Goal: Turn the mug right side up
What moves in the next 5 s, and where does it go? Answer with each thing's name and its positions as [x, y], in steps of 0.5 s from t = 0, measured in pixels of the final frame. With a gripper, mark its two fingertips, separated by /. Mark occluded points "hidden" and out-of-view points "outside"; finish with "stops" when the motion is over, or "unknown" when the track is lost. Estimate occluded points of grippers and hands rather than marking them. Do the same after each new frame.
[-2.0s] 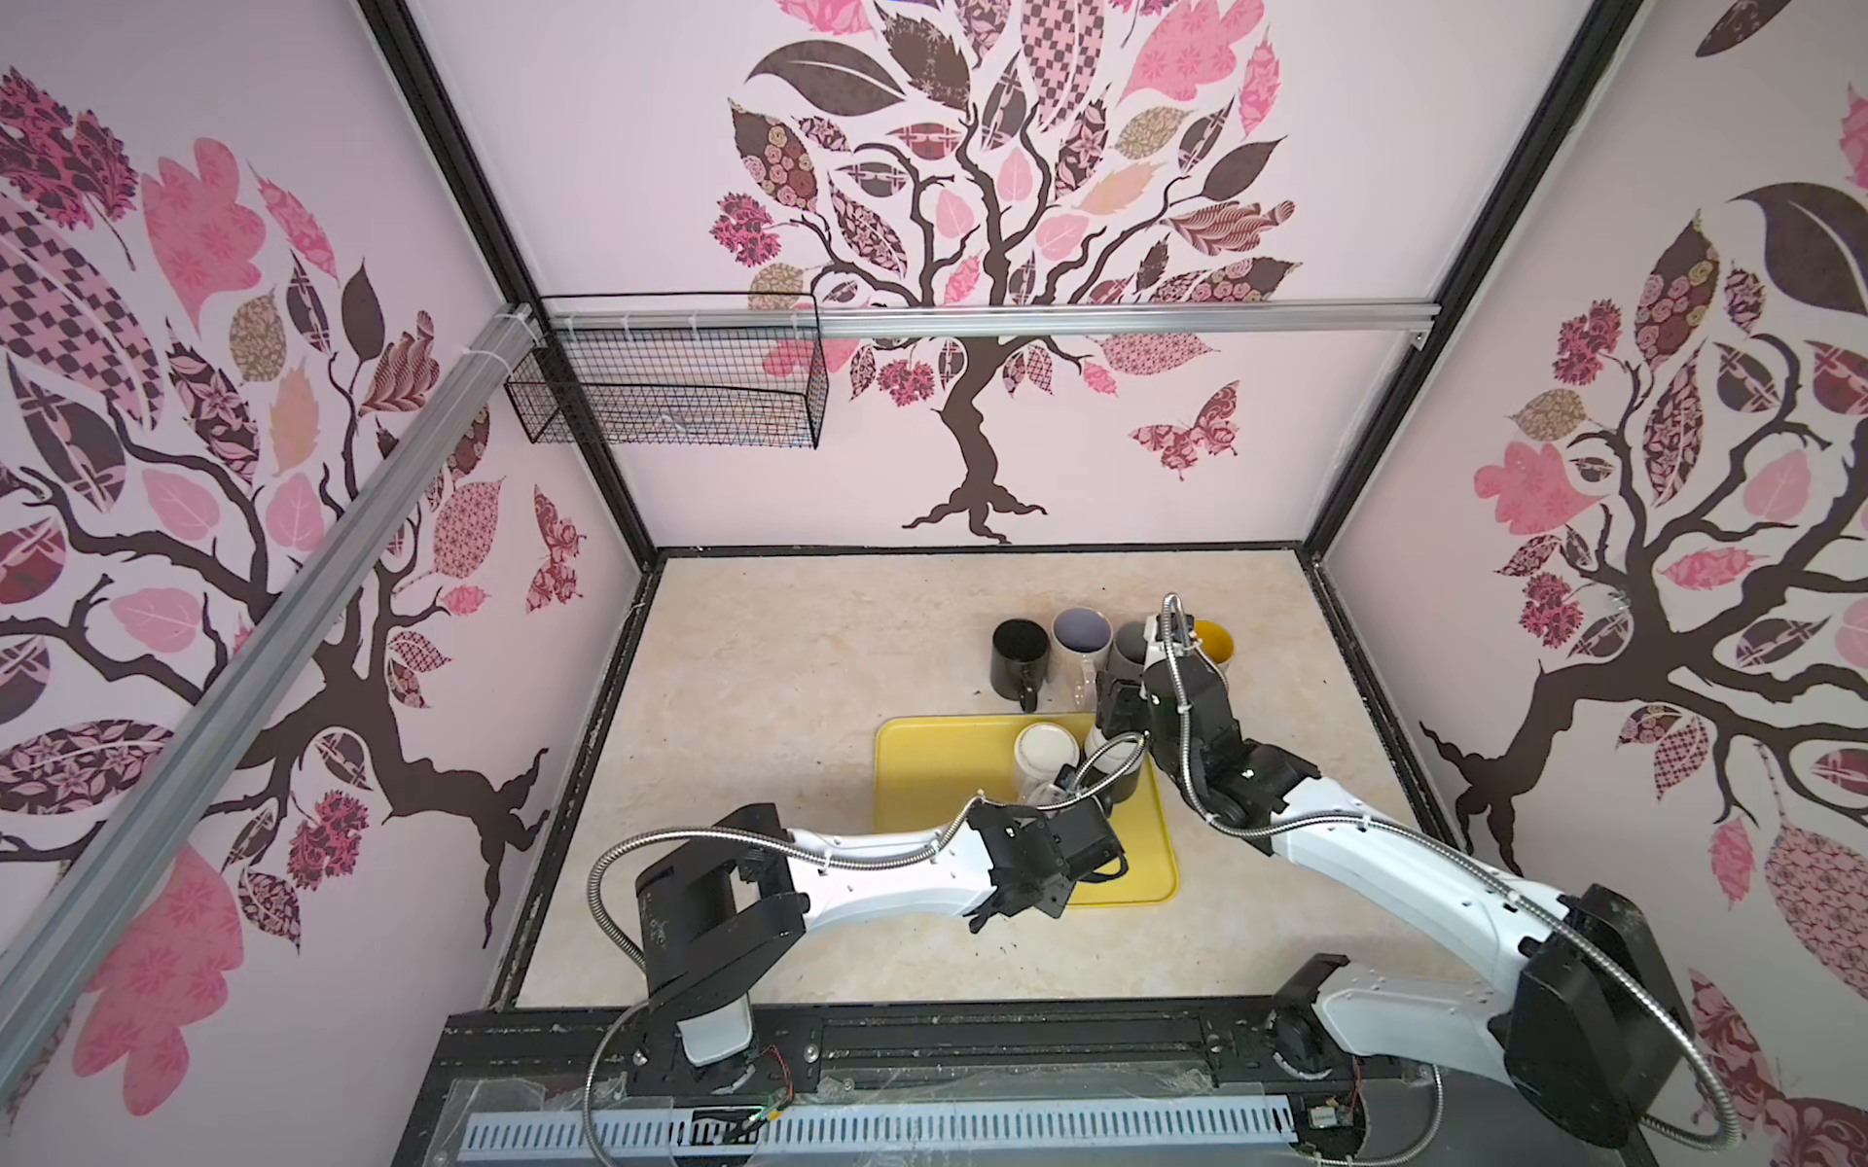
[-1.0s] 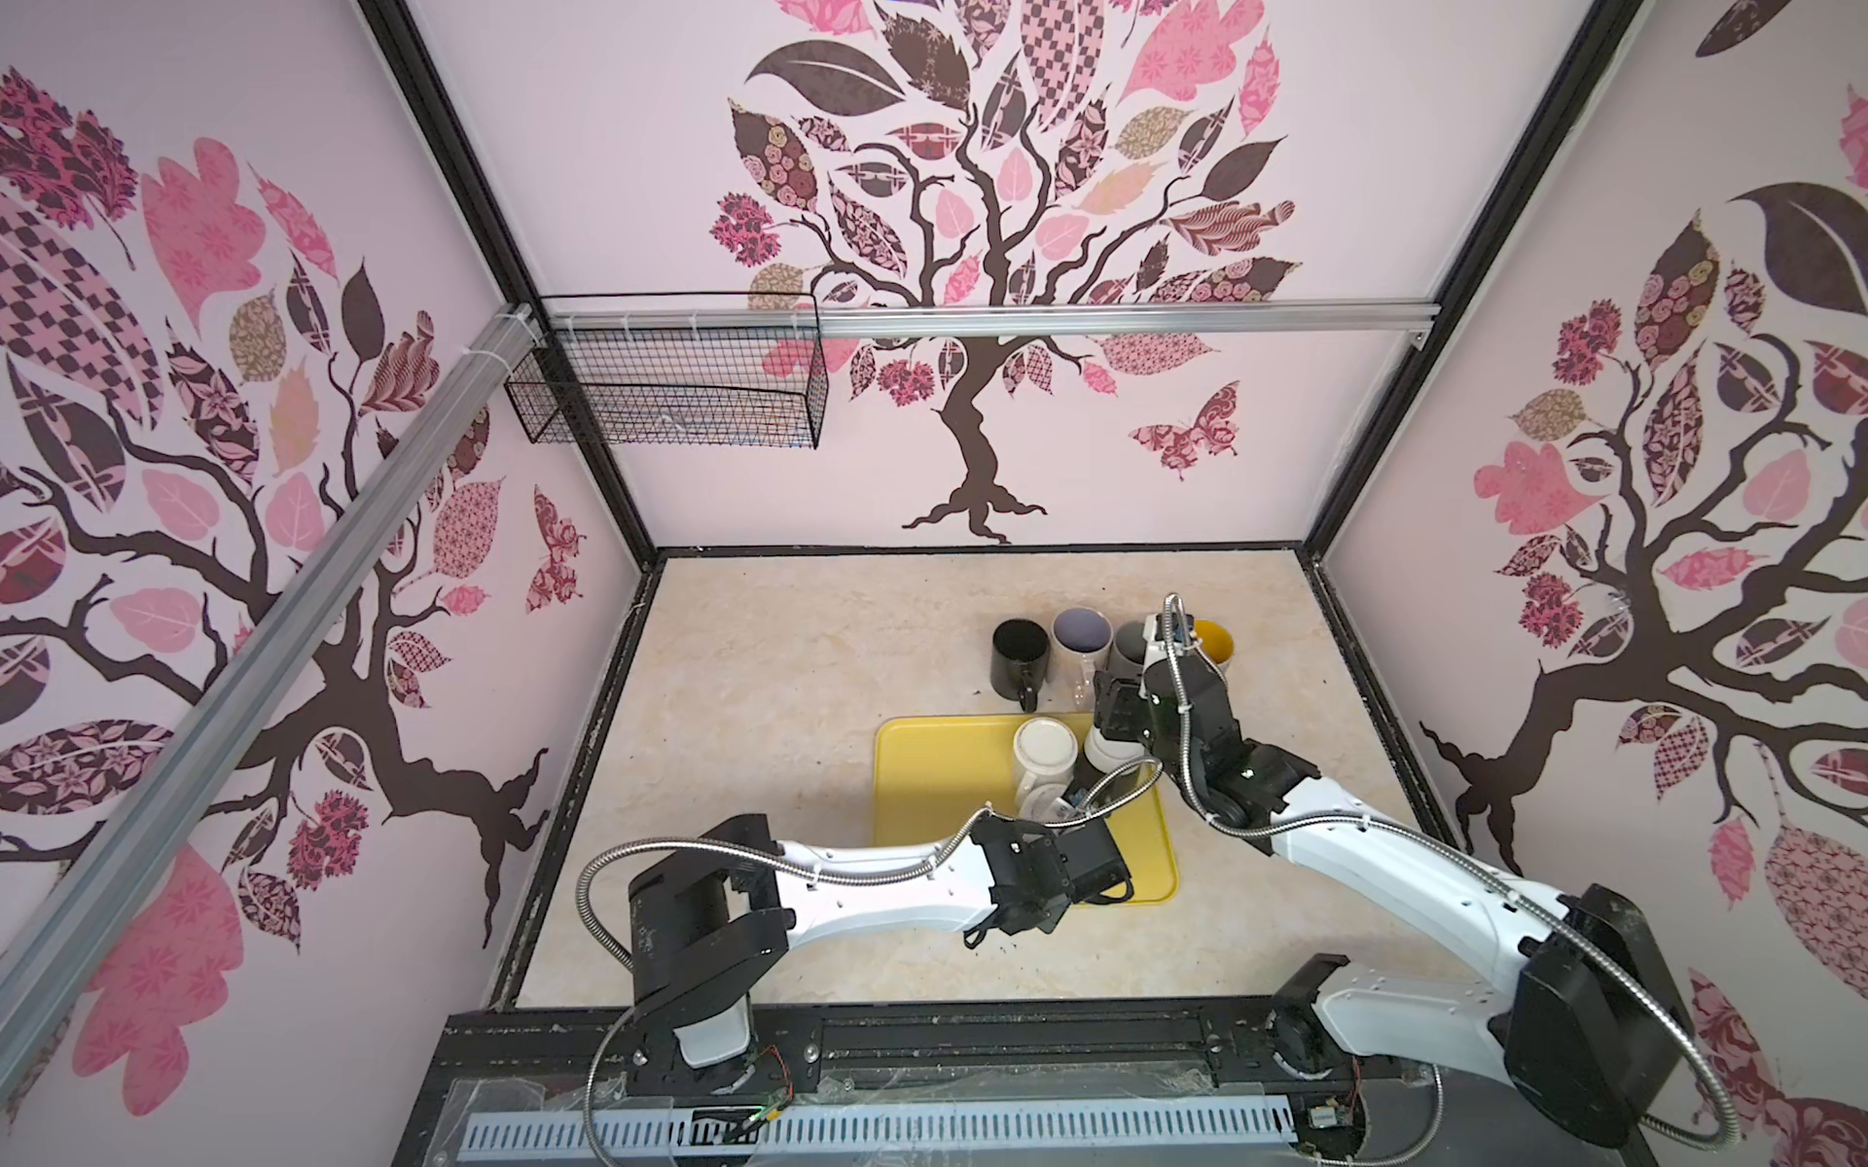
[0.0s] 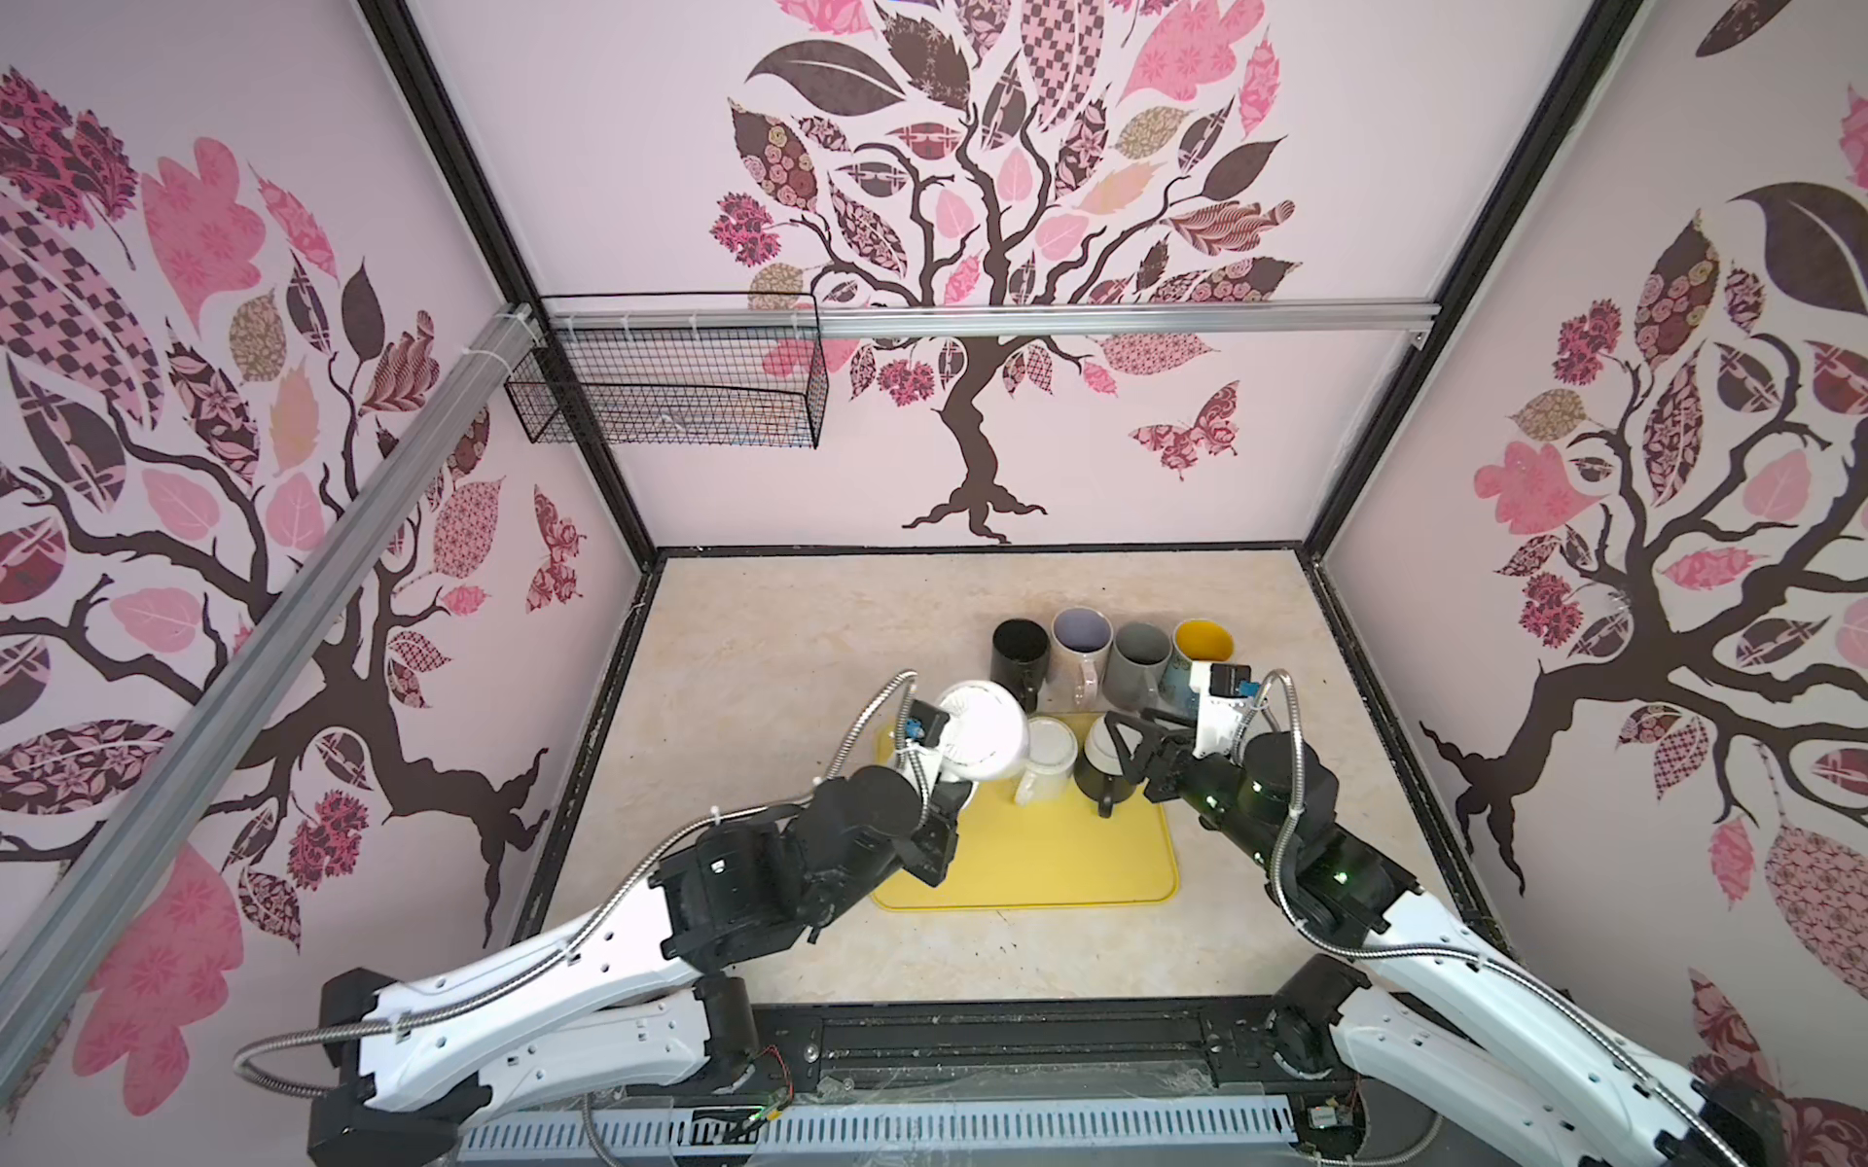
white mug: [978, 732] [1013, 718] [1010, 676] [1036, 680] [1045, 680] [1027, 668] [1016, 668] [1001, 665] [970, 645] [962, 646] [954, 650]
left gripper: [963, 799]/[952, 791] [1001, 782]/[993, 770] [1006, 741]/[997, 729] [1027, 744]/[1019, 732] [1036, 744]/[1027, 732] [1039, 744]/[1027, 732] [1033, 756]/[1024, 735] [945, 817]/[963, 770] [914, 830]/[931, 784] stops
right gripper: [1121, 770]/[1106, 718] [1082, 782]/[1073, 742] [1075, 787]/[1064, 751] [1062, 773]/[1054, 750] [1054, 753]/[1042, 729] [1042, 729]/[1036, 715] [1030, 726]/[1024, 715] [1016, 718]/[1010, 706] [982, 697]/[983, 683] [973, 695]/[981, 683] [960, 691]/[972, 683]

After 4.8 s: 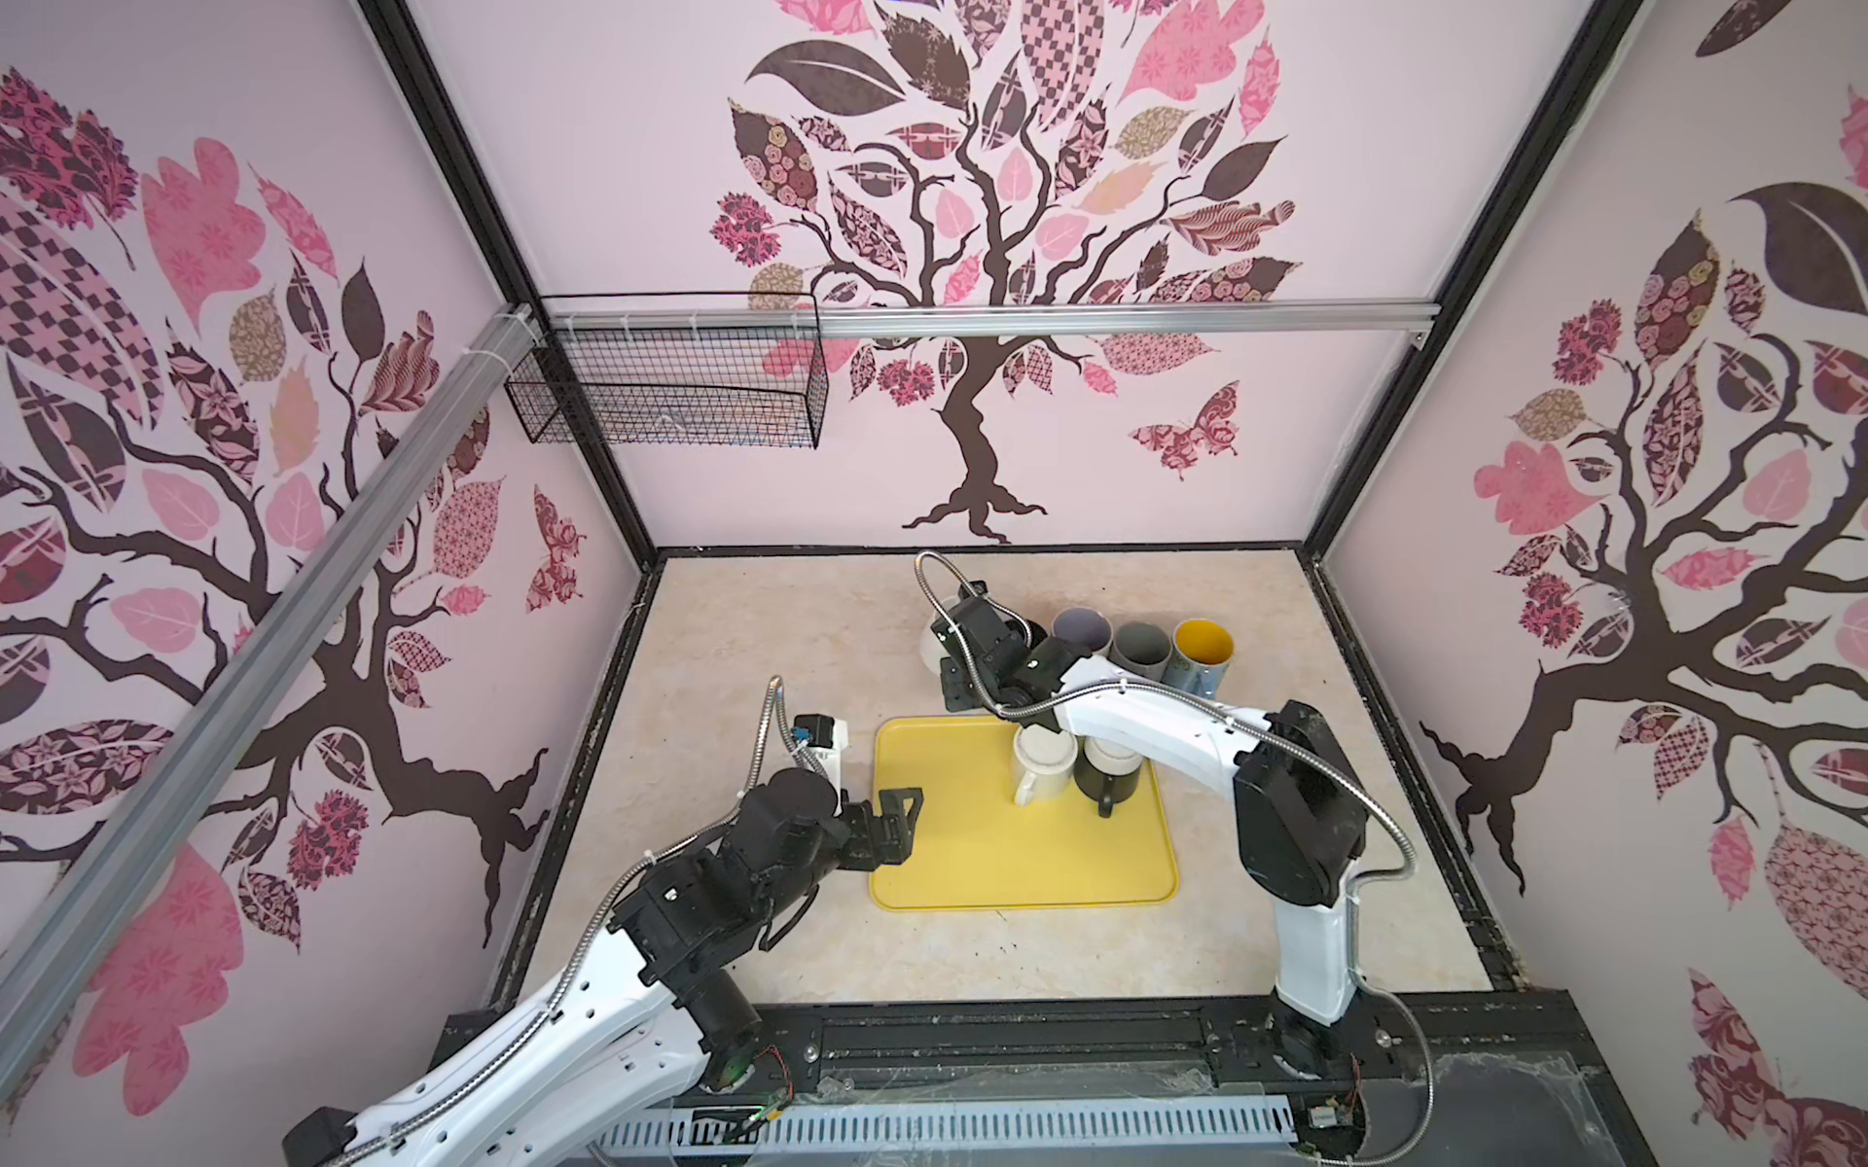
left gripper: [905, 837]/[922, 791] [905, 840]/[922, 793] [905, 840]/[922, 794] [903, 841]/[921, 794] [901, 842]/[918, 794] [900, 844]/[917, 796] [902, 849]/[919, 803] [906, 853]/[919, 806] [909, 856]/[921, 810] [920, 869]/[932, 822] [951, 863]/[957, 818]
right gripper: [960, 691]/[972, 683] [960, 691]/[972, 685] [960, 693]/[972, 688] [959, 695]/[974, 688] [956, 696]/[978, 686] [961, 699]/[985, 682] [985, 705]/[1002, 673] [1005, 732]/[1017, 694] [1023, 752]/[1030, 711] [1030, 759]/[1036, 718] [1038, 753]/[1043, 713]

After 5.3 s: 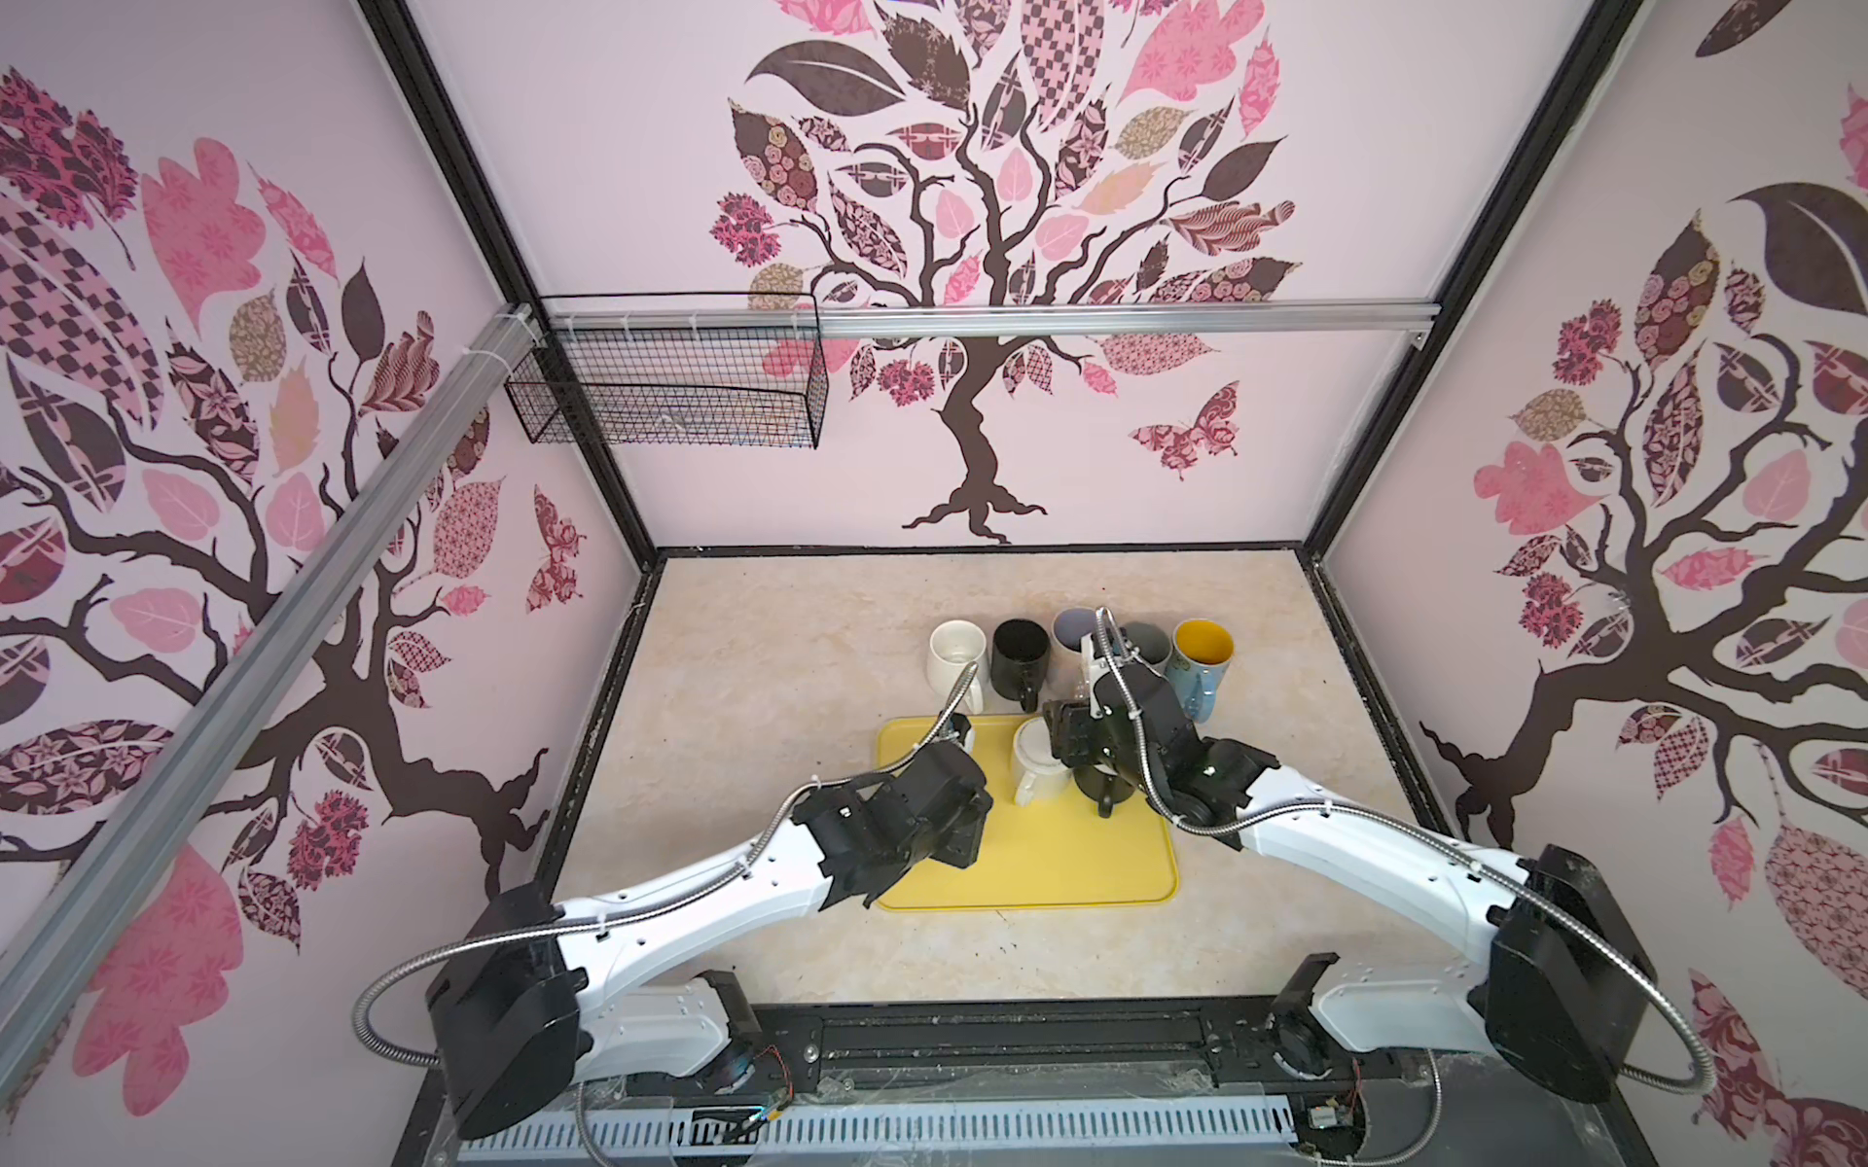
white mug with red interior: [1045, 759] [1045, 759] [1045, 759] hidden hidden hidden hidden hidden hidden hidden [995, 694]
left gripper: [978, 840]/[975, 796] [1031, 805]/[999, 785] [1044, 797]/[1009, 785] [1042, 796]/[1010, 785] [1035, 795]/[1015, 787] [1031, 793]/[1019, 787] [1032, 792]/[1020, 786] [1033, 791]/[1021, 785] [1024, 781]/[1013, 774] [1010, 766]/[1001, 757] [997, 752]/[988, 741]

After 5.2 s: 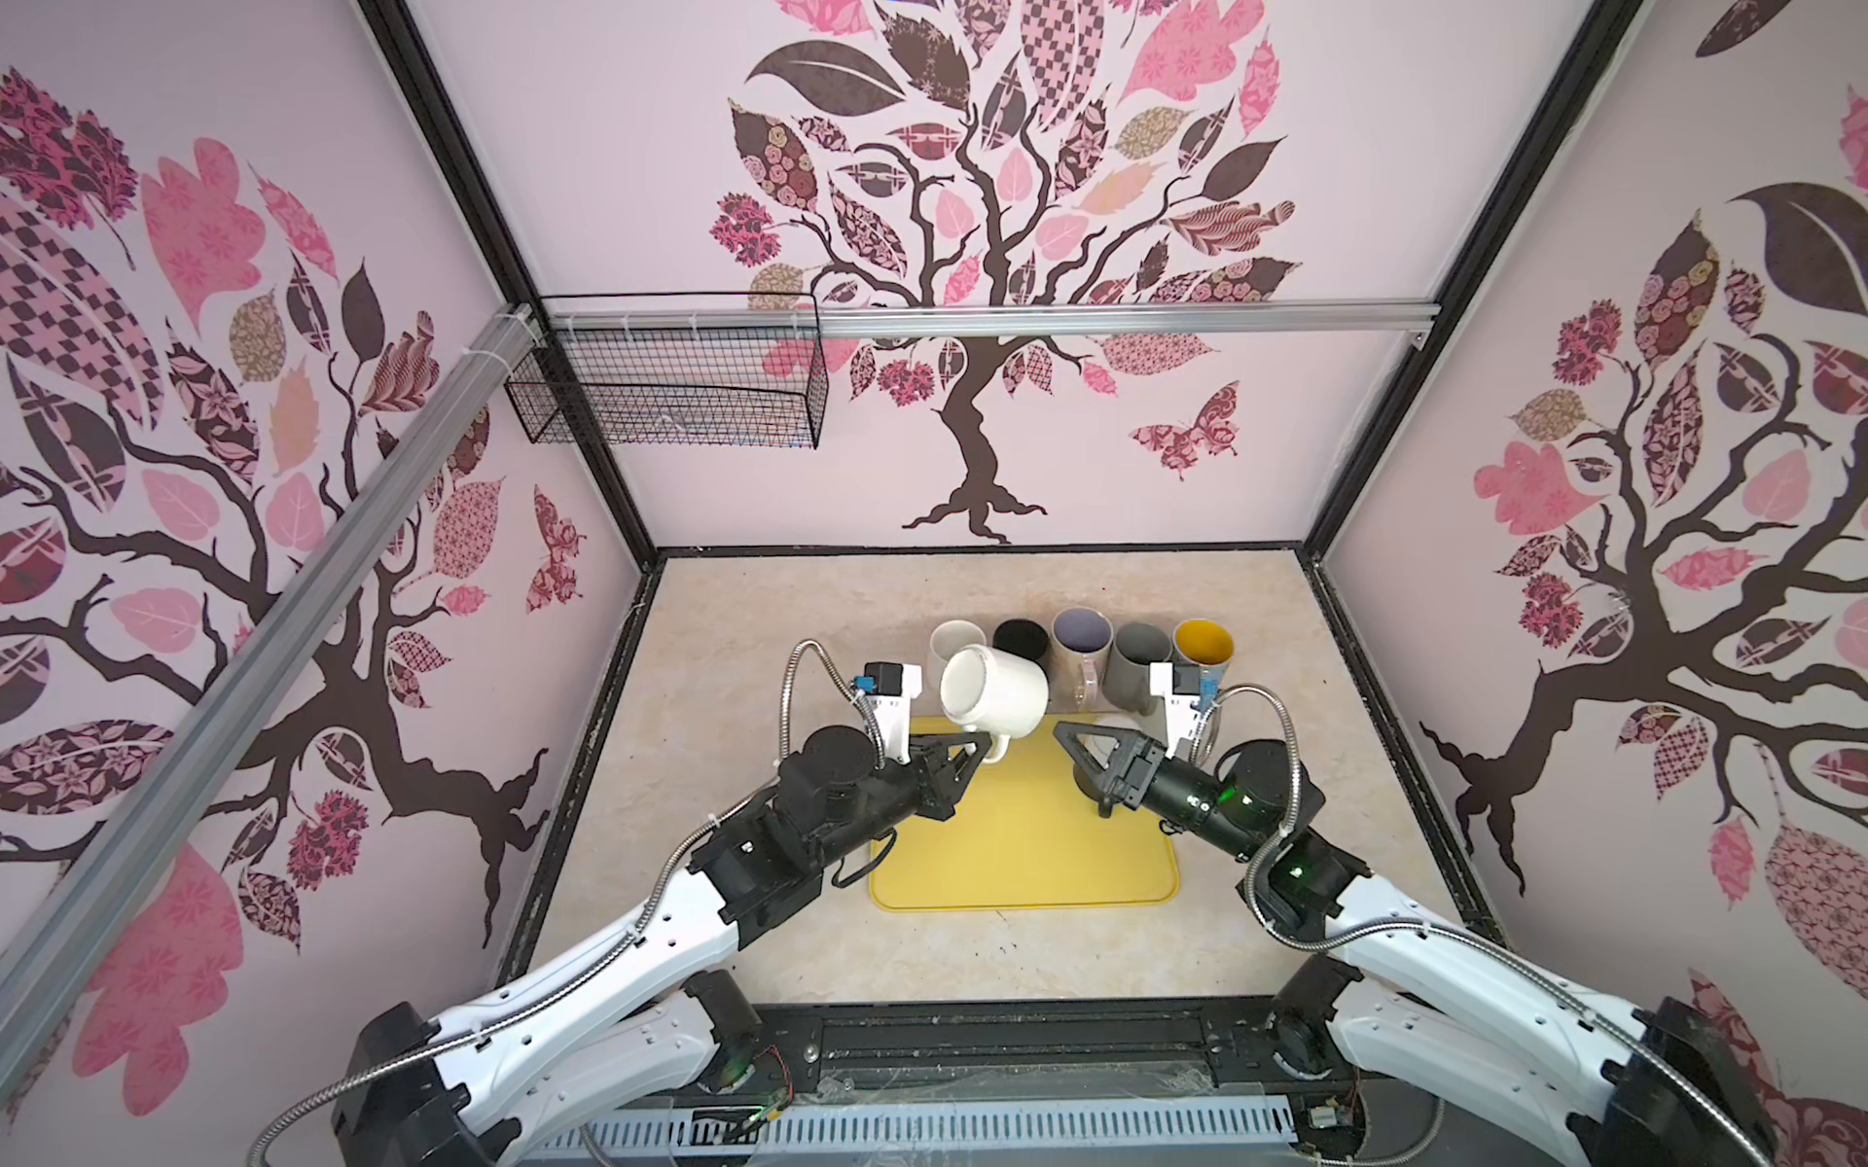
white mug with red interior: [995, 694] [1002, 685] [1009, 675] [1016, 665] [1009, 667] [1007, 675] [1009, 663] [968, 629] [927, 617] [896, 632] [896, 655]
left gripper: [992, 747]/[984, 735] [998, 740]/[989, 729] [1004, 733]/[993, 724] [1010, 726]/[998, 718] [1018, 739]/[1000, 724] [982, 777]/[992, 740] [939, 818]/[952, 774] [912, 849]/[924, 805] [899, 861]/[913, 815] stops
right gripper: [1074, 773]/[1057, 724] [1060, 760]/[1044, 719] [1045, 746]/[1031, 714] [1030, 732]/[1019, 709] [1018, 724]/[1010, 709] [1015, 725]/[1009, 713] [1016, 715]/[1012, 703] [981, 686]/[982, 672] [927, 672]/[936, 661] [890, 675]/[902, 667] [891, 693]/[903, 687]

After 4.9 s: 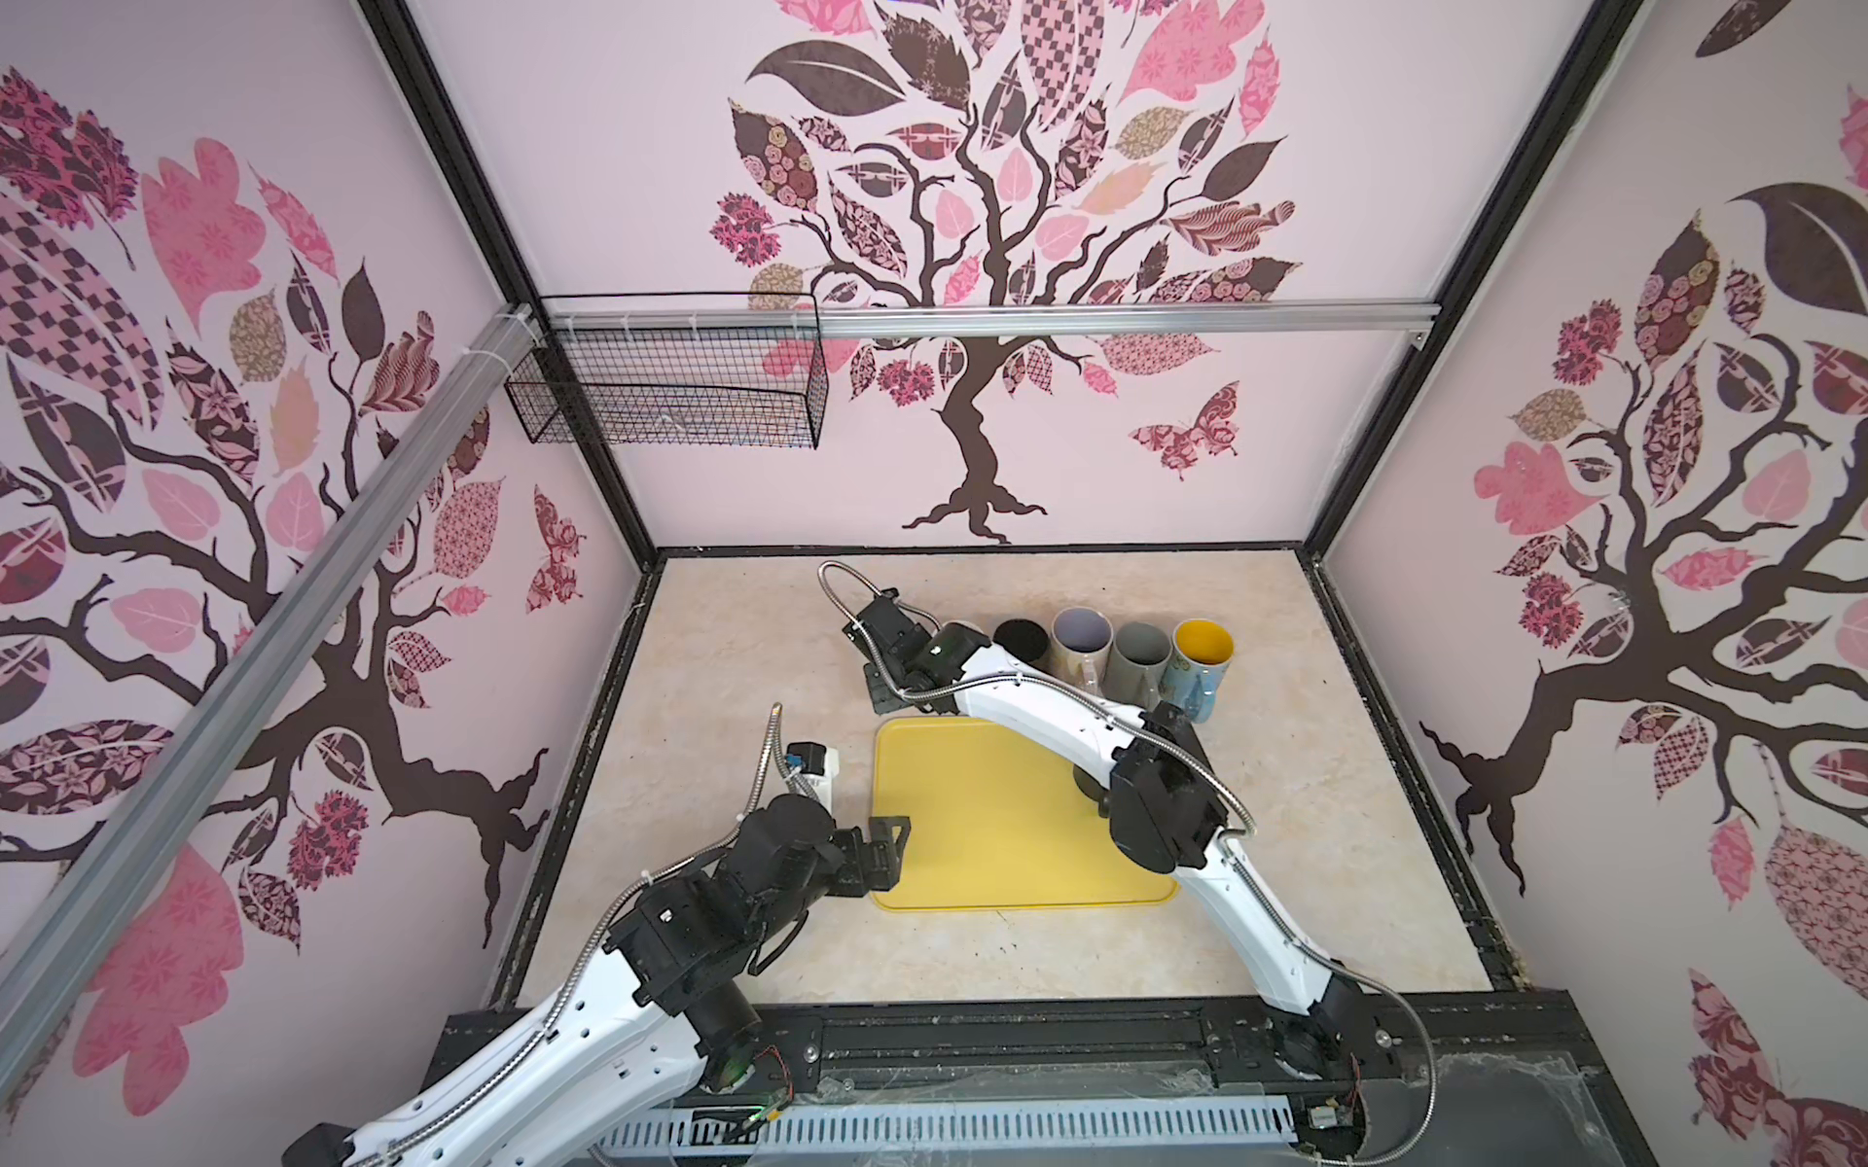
left gripper: [893, 866]/[908, 817] [895, 866]/[910, 819] [896, 866]/[911, 820] [896, 866]/[911, 820] [898, 868]/[913, 822] [899, 874]/[914, 827] [913, 871]/[928, 824] [928, 864]/[944, 818] stops
right gripper: [890, 691]/[902, 686] [896, 697]/[907, 691] [898, 701]/[912, 694] [895, 702]/[917, 692] [895, 715]/[921, 697] [931, 725]/[948, 691] [1017, 808]/[1017, 768] [1061, 817]/[1067, 782] [1088, 807]/[1105, 781] [1095, 813]/[1120, 803] [1097, 811]/[1116, 804]

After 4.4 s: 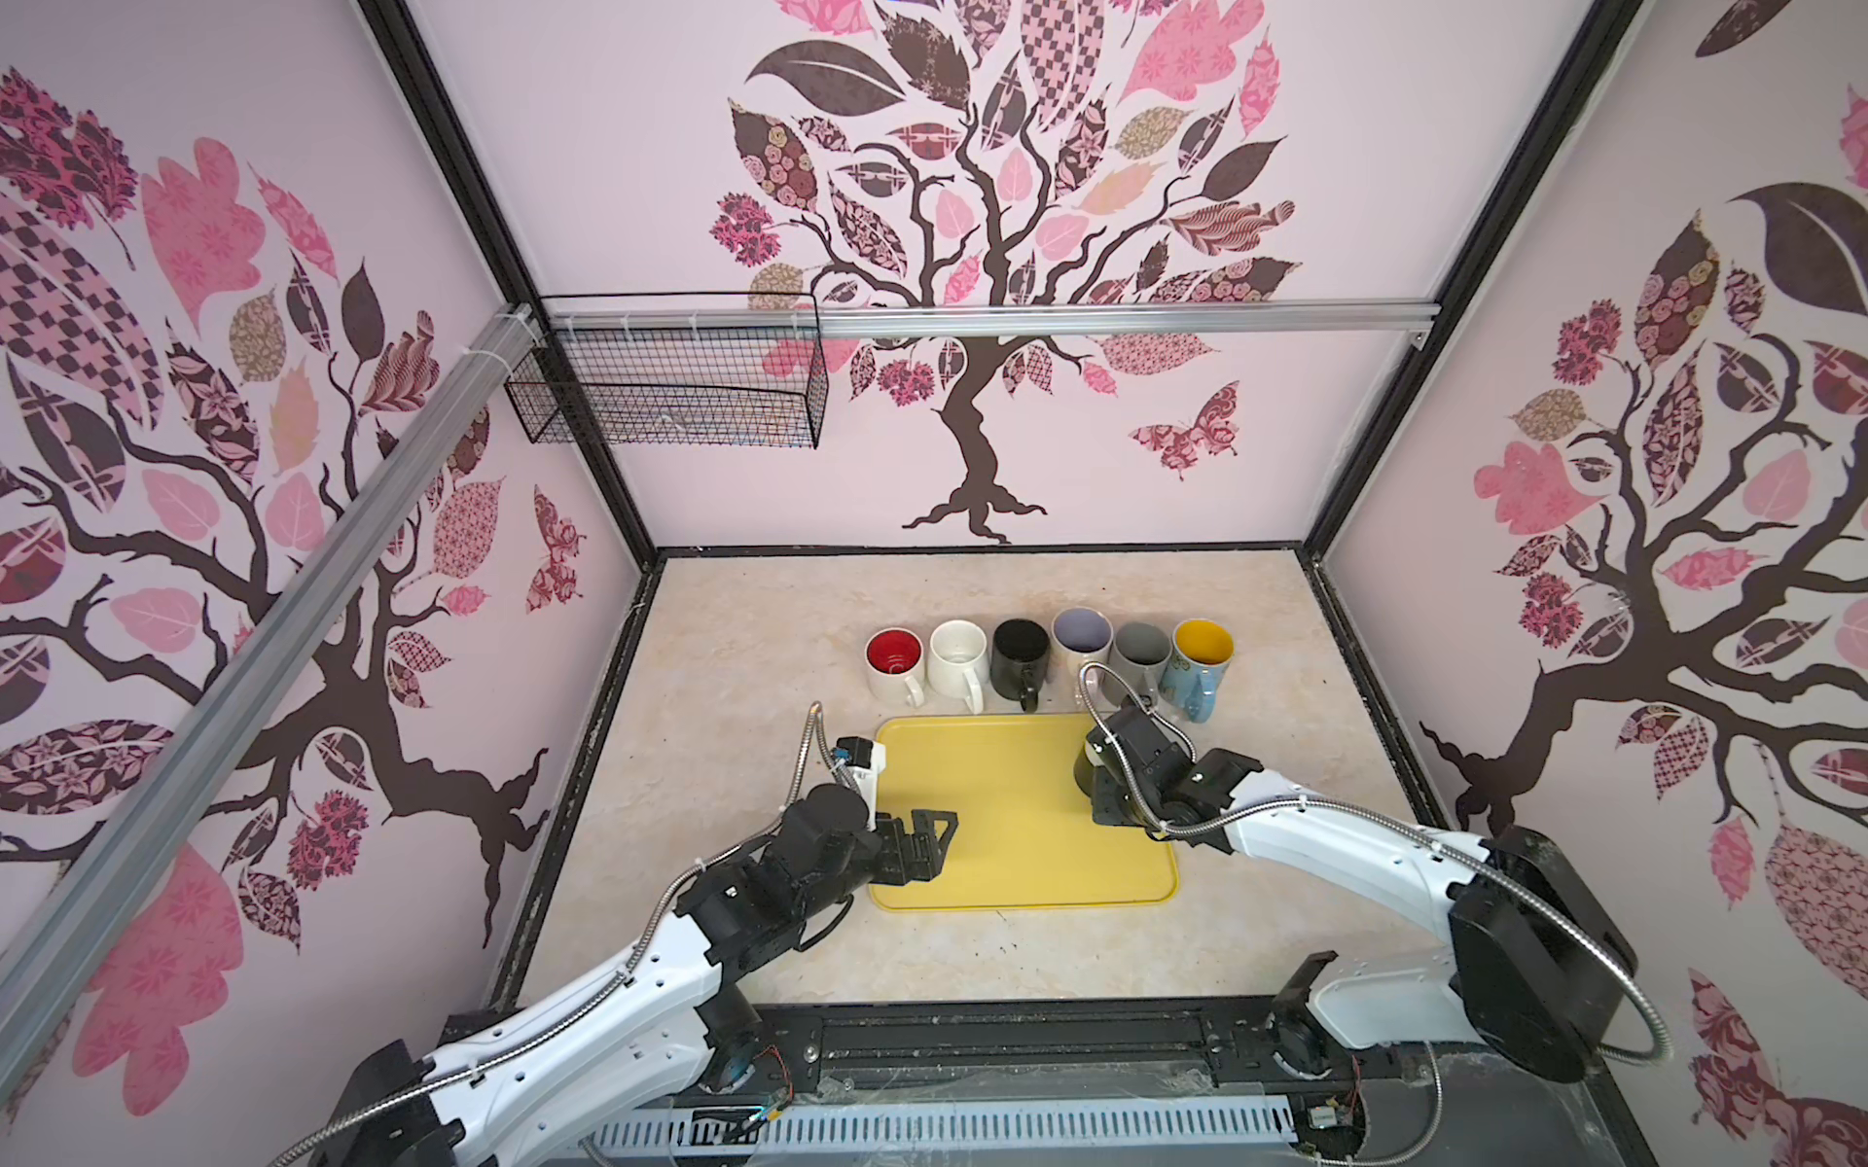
black mug with white base: [1106, 767] [1106, 767] [1106, 767] [1105, 765] [1104, 762] [1092, 752] [1053, 722] [1015, 709] [984, 709] [970, 700] [963, 700]
left gripper: [940, 858]/[957, 814] [940, 858]/[957, 814] [940, 858]/[957, 814] [941, 858]/[958, 814] [942, 858]/[960, 814] [941, 860]/[958, 816] [926, 855]/[948, 809] [939, 820]/[950, 785] [969, 773]/[960, 756] [965, 758]/[956, 747] [957, 756]/[949, 747]
right gripper: [1094, 814]/[1121, 802] [1097, 812]/[1117, 804] [1099, 809]/[1113, 805] [1100, 807]/[1111, 804] [1098, 806]/[1110, 803] [1095, 797]/[1105, 791] [1056, 770]/[1057, 758] [1014, 759]/[1011, 745] [981, 759]/[978, 747] stops

